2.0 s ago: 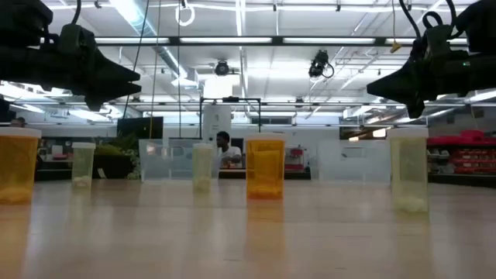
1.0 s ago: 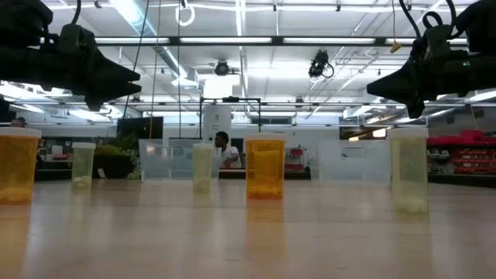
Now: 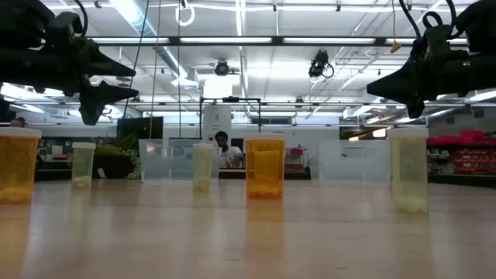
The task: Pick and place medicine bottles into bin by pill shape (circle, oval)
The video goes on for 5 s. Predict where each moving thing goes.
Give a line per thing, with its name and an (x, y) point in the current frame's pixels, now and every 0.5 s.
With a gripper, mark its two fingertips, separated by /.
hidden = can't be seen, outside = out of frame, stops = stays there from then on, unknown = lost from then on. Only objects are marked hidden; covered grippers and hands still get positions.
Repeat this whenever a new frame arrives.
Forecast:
robot's left gripper: (137, 94)/(135, 76) (139, 91)/(138, 72) (132, 98)/(129, 79) (132, 100)/(130, 86) (107, 115)/(107, 102) (92, 101)/(91, 89) (82, 93)/(80, 81) (63, 117)/(42, 110) (65, 133)/(46, 133) (73, 164)/(60, 167) (91, 166)/(84, 166)

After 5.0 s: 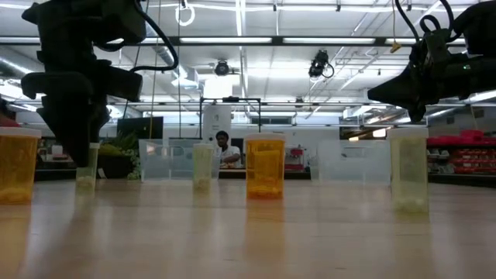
pale yellow pill bottle: (87, 166) (87, 166) (111, 151) (157, 119) (183, 133) (198, 155) (202, 162) stops
robot's left gripper: (91, 166)/(84, 166) (91, 166)/(87, 166) (109, 153)/(106, 152) (161, 119)/(161, 117) (184, 127)/(185, 126) (203, 158)/(204, 160) (203, 163)/(204, 164) (202, 159)/(205, 161) (205, 137)/(207, 138) (218, 130)/(216, 126) (205, 125)/(195, 118)

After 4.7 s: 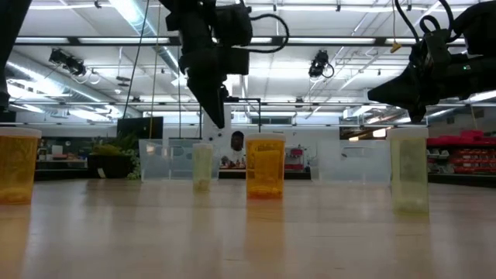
pale yellow pill bottle: (202, 167) (202, 167) (202, 167) (203, 167) (204, 167) (213, 126) (210, 129) (204, 145) (198, 158) (198, 162) (198, 164)
robot's left gripper: (221, 127)/(217, 122) (198, 123)/(185, 115) (193, 156)/(179, 157) (206, 156)/(196, 156) (205, 156)/(199, 156) (215, 112)/(214, 110) (202, 115)/(204, 114) (198, 138)/(200, 137) (196, 152)/(198, 151) (197, 157)/(198, 157) (198, 145)/(200, 145)

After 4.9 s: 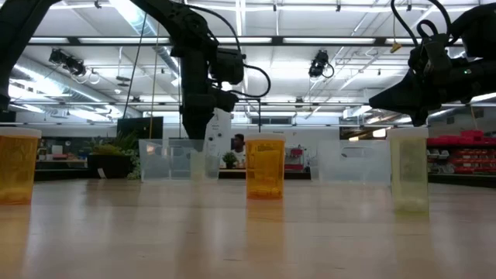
orange pill bottle: (15, 166) (15, 166) (15, 166) (15, 166) (14, 166) (14, 165) (32, 158) (124, 124) (184, 105) (199, 111) (193, 129)
robot's left gripper: (198, 151)/(199, 150) (204, 111)/(204, 107) (126, 90)/(115, 79) (54, 99)/(32, 94) outside (21, 164)/outside (20, 161)/(1, 158) (123, 123)/(115, 119) (187, 103)/(183, 100) (201, 111)/(199, 110) (197, 126)/(197, 127)

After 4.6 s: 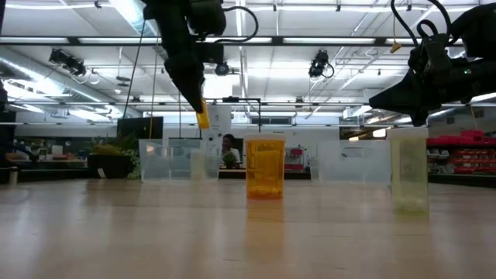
orange pill bottle: (201, 113) (192, 133) (182, 152) (180, 160) (180, 164) stops
robot's left gripper: (201, 113)/(200, 112) (195, 134)/(195, 134) (182, 154)/(183, 155) (179, 159)/(181, 159) (179, 159)/(181, 159) (178, 159)/(181, 159) (184, 154)/(185, 155) (205, 134)/(207, 133) (238, 123)/(240, 117) (244, 111)/(243, 101) (277, 89)/(279, 75)

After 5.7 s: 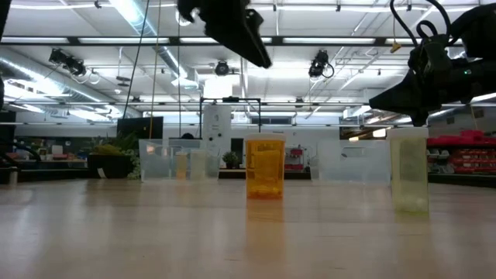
robot's left gripper: (267, 67)/(261, 66) (228, 60)/(222, 58) (197, 67)/(192, 66) (184, 37)/(183, 34) (182, 47)/(180, 43) (182, 47)/(181, 42) (180, 52)/(180, 45) (180, 54)/(179, 47) stops
robot's right gripper: (369, 104)/(369, 106) (370, 109)/(370, 111) (366, 52)/(366, 54) (358, 26)/(358, 28) (313, 69)/(314, 70) (276, 94)/(280, 97) (270, 117)/(278, 119) (267, 138)/(277, 139) (264, 151)/(276, 153) (272, 154)/(280, 154) (285, 158)/(280, 152)

